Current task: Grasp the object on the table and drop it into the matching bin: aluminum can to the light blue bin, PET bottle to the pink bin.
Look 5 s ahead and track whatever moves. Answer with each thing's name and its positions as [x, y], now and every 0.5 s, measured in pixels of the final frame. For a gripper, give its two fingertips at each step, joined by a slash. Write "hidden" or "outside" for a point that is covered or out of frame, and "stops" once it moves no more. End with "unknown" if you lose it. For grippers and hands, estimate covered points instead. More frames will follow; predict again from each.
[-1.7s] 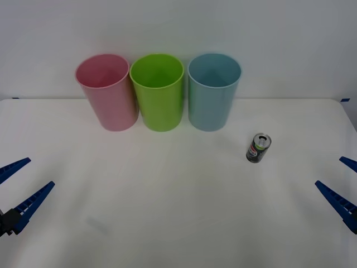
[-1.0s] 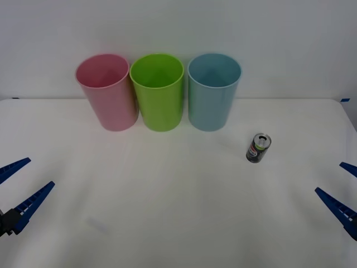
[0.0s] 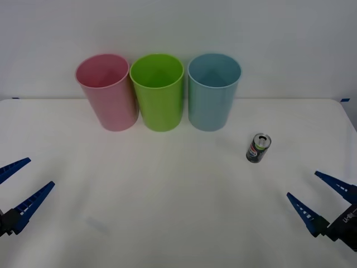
black Pepsi can: [258, 148] [258, 148] [258, 148] [258, 148] [258, 148] [258, 148] [258, 148] [258, 148] [258, 147] [261, 135] [263, 115]
robot's right gripper: [290, 193]/[316, 173] [274, 180]/[301, 164] [262, 168]/[288, 155] [253, 159]/[279, 148] [245, 152]/[271, 143] [240, 148]/[266, 138] [242, 147]/[262, 140] [249, 143]/[251, 142] [251, 141]/[253, 140] [255, 130]/[257, 130] [254, 106]/[256, 105]

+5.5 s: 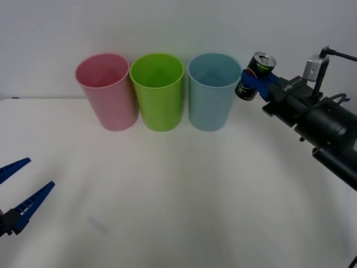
black Pepsi can: [255, 76] [237, 55] [227, 45] [218, 60] [214, 79] hidden hidden hidden hidden hidden hidden
robot's right gripper: [246, 68]/[248, 68] [229, 47]/[231, 46] [217, 35]/[219, 35] [213, 34]/[218, 33] [202, 37]/[229, 31] [209, 43]/[235, 35] [228, 64]/[255, 52] [251, 99]/[277, 85] [267, 139]/[294, 117] [282, 171]/[306, 147] [293, 190]/[317, 167]

